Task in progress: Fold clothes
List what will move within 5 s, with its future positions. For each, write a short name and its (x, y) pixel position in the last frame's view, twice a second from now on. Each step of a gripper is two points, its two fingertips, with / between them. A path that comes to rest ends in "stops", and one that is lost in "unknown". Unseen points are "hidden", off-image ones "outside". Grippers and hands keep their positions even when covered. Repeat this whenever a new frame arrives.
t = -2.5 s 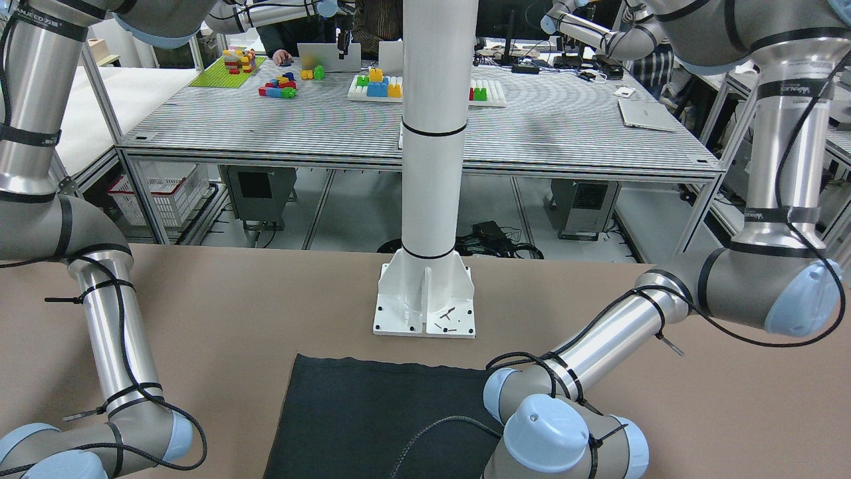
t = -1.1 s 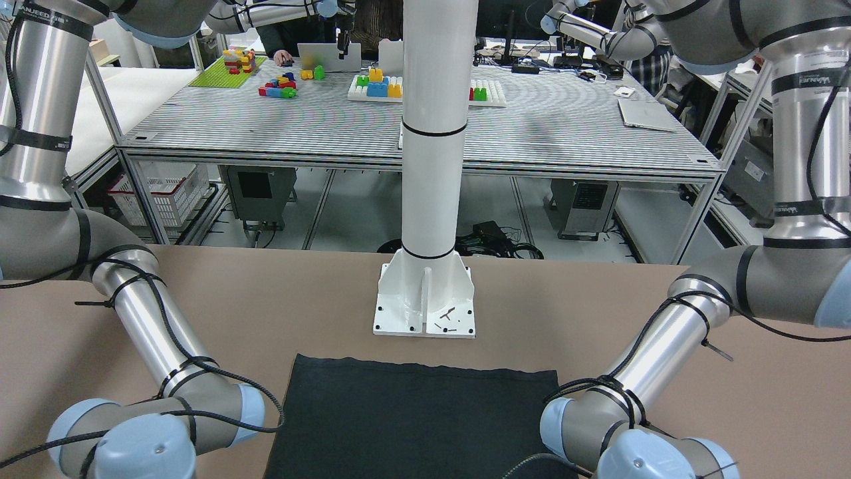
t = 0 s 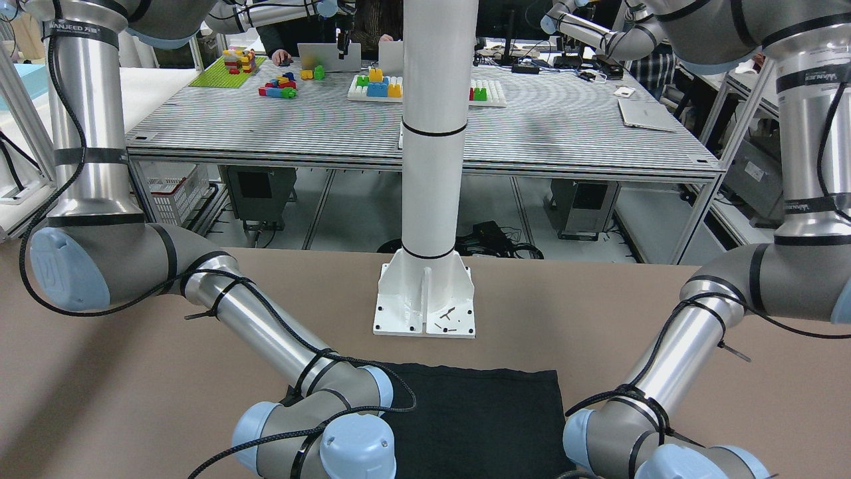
left gripper: outside outside outside outside outside (303, 370)/(334, 375) (299, 356)/(328, 360) (296, 346)/(323, 349) (295, 346)/(322, 349) (290, 348)/(316, 350) (292, 351)/(313, 352)
right gripper: outside outside outside outside outside (526, 390)/(559, 397) (533, 378)/(562, 383) (540, 369)/(561, 373) (547, 372)/(554, 374) stops

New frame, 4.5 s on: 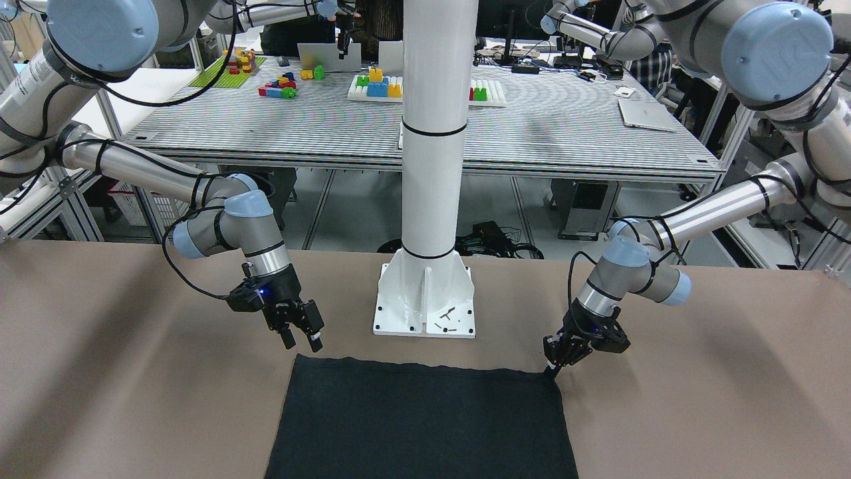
black T-shirt: (422, 428) (422, 428) (422, 428) (422, 428) (422, 428) (422, 428) (423, 425) (427, 403) (431, 380) (433, 373) (432, 401)
left gripper: (290, 347)/(316, 350) (292, 350)/(313, 352) (294, 354)/(310, 355) (296, 357)/(307, 357) (298, 358)/(306, 358) (302, 358)/(306, 358) (308, 349)/(312, 348) (310, 310)/(314, 308) (312, 271)/(315, 268) (307, 262)/(310, 259) (287, 320)/(291, 317)
right gripper: (549, 373)/(553, 374) (549, 373)/(553, 374) (549, 373)/(553, 374) (549, 373)/(553, 374) (548, 373)/(552, 374) (548, 370)/(552, 372) (547, 358)/(551, 361) (550, 318)/(554, 321) (554, 277)/(557, 281) (562, 274)/(565, 278) (576, 354)/(580, 357)

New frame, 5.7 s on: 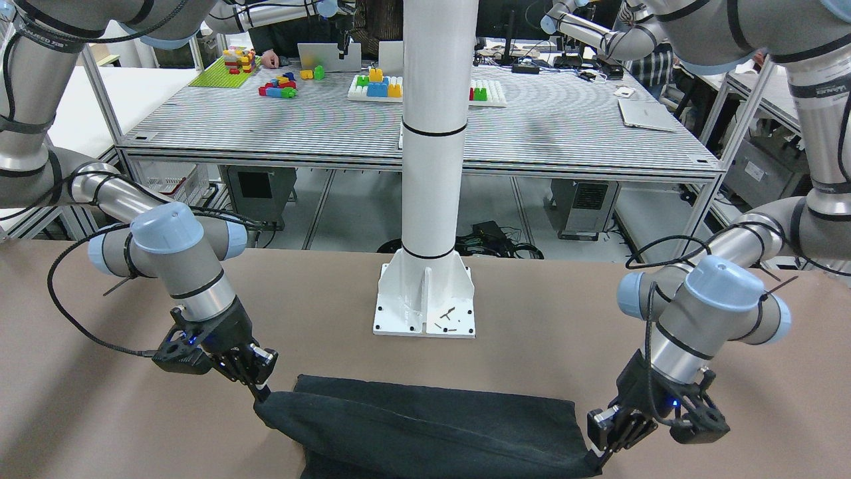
black T-shirt: (431, 438) (431, 443) (431, 444) (431, 444) (431, 444) (431, 444) (431, 444) (431, 444) (432, 444) (424, 446) (413, 449)
left gripper: (259, 398)/(265, 394) (248, 454)/(254, 450) (242, 458)/(266, 456) (236, 462)/(277, 462) (233, 464)/(285, 466) stops
right gripper: (594, 460)/(600, 463) outside outside outside (583, 463)/(629, 471) (568, 437)/(607, 454) (565, 435)/(588, 446) (561, 431)/(584, 440) (571, 433)/(579, 438) outside outside

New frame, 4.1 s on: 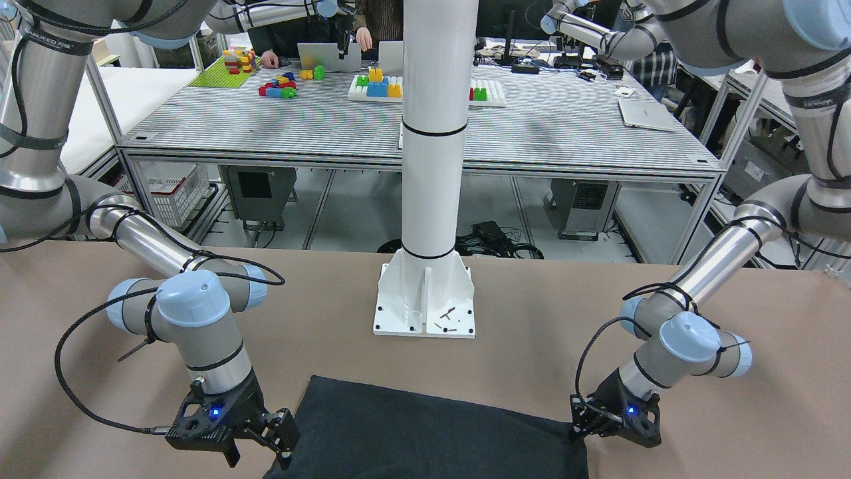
black T-shirt: (432, 444) (422, 447) (411, 449) (406, 452) (410, 453) (411, 454) (411, 454) (411, 454) (411, 454) (407, 454) (403, 454)

